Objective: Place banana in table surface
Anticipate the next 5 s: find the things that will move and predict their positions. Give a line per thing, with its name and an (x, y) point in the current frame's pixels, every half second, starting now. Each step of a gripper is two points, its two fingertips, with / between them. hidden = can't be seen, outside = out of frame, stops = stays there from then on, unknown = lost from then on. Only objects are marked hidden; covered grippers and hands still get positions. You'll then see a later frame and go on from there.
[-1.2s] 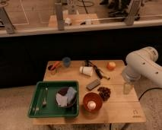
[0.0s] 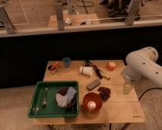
robot's right gripper: (125, 94)/(120, 76) (125, 94)/(120, 76) (125, 93)/(120, 75) (115, 84)/(110, 67) (109, 77)/(104, 62) (109, 77)/(104, 62) (108, 81)/(103, 66) (107, 83)/(103, 68) (107, 81)/(103, 67) (105, 79)/(102, 66) (105, 79)/(102, 66)

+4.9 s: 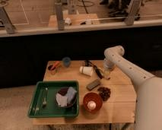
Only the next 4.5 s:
yellow banana peel: (102, 74) (102, 74) (102, 73) (102, 72) (104, 68) (107, 65) (109, 67) (107, 75) (107, 77) (108, 78)
robot's right gripper: (105, 79)/(102, 66) (106, 80)/(104, 67) (107, 79)/(105, 69) (106, 76)/(105, 73) (108, 72)/(107, 70) (114, 67)/(113, 65) (115, 70)/(115, 68) (113, 78)/(111, 73) (114, 84)/(109, 71) (116, 84)/(111, 71)

